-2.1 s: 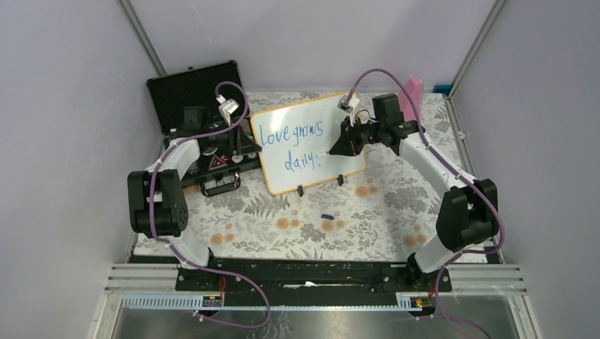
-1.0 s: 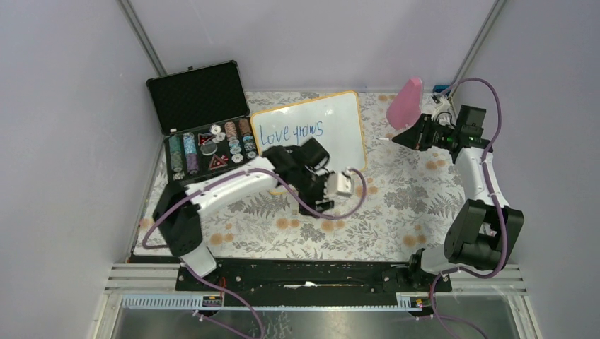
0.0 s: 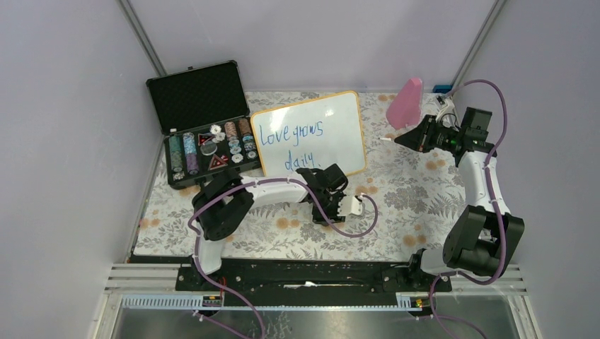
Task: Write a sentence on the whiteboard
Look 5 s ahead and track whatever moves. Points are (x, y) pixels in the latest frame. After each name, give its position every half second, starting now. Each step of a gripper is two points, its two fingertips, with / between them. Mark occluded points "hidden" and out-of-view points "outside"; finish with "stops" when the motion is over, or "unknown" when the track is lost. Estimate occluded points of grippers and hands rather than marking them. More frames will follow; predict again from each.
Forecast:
white marker pen: (400, 140) (400, 140) (400, 141) (398, 141) (371, 157) (352, 169) (341, 177) (332, 183) stops
blue marker cap: hidden hidden hidden hidden (303, 176) (302, 180) (302, 187) (302, 191) stops
robot's left gripper: (328, 215)/(327, 224) (327, 215)/(326, 224) (324, 214)/(323, 222) (321, 219)/(321, 221) (310, 193)/(310, 195) (296, 184)/(296, 186) (299, 190)/(299, 192) (301, 193)/(301, 195) stops
robot's right gripper: (396, 139)/(397, 139) (396, 139)/(396, 139) (396, 140)/(396, 140) (395, 140)/(395, 140) (373, 152)/(374, 152) (343, 176)/(343, 175) (334, 181)/(334, 180) (331, 181)/(331, 180) stops

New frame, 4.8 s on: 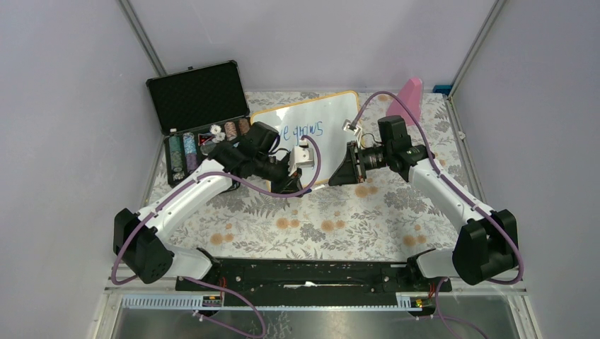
white marker pen: (328, 184) (327, 185) (326, 185) (322, 185) (320, 176) (319, 166) (318, 161) (318, 164) (314, 168) stops
blue marker cap: (306, 191) (307, 192) (307, 192) (303, 191) (301, 181) (299, 170) (297, 164) (297, 168) (295, 172) (295, 174) (297, 177)
robot's left gripper: (303, 193)/(303, 194) (305, 193)/(306, 195) (307, 193)/(307, 195) (302, 183)/(303, 188) (288, 154)/(292, 167) (291, 160)/(294, 171) (294, 164)/(295, 168) (296, 169)/(296, 170) (297, 172)/(297, 173) (296, 172)/(297, 175) (291, 161)/(296, 176)
robot's right gripper: (329, 182)/(329, 182) (326, 184)/(326, 184) (321, 186)/(321, 185) (317, 185)/(317, 185) (316, 160)/(316, 160) (314, 157)/(314, 157) (311, 160)/(311, 160) (310, 163)/(310, 163) (308, 167)/(308, 167) (306, 169)/(306, 169) (310, 170)/(311, 170)

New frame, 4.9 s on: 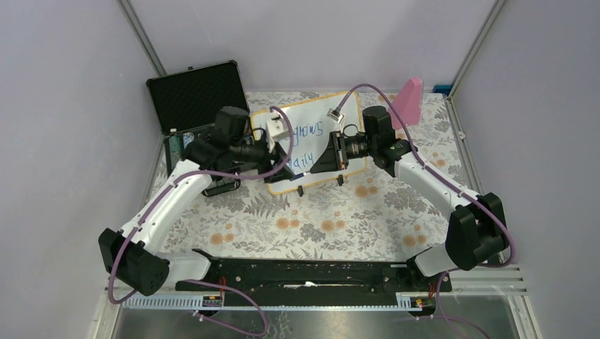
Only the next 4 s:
white marker pen: (314, 170) (316, 175) (316, 182) (296, 209) (296, 215) (294, 222) stops
blue marker cap: (297, 176) (298, 182) (298, 186) hidden hidden (277, 225) stops
robot's left gripper: (290, 160)/(295, 175) (302, 175)/(305, 190) (300, 190)/(301, 192) (284, 219)/(284, 220) (281, 220)/(282, 223) (280, 216)/(282, 228) (279, 206)/(284, 229) (240, 160)/(256, 173) (201, 159)/(220, 156)
robot's right gripper: (310, 170)/(311, 170) (310, 176)/(310, 176) (317, 167)/(319, 166) (347, 138)/(354, 140) (347, 141)/(354, 143) (347, 141)/(353, 143) (347, 149)/(352, 150) (350, 154)/(353, 156) (376, 147)/(386, 152)

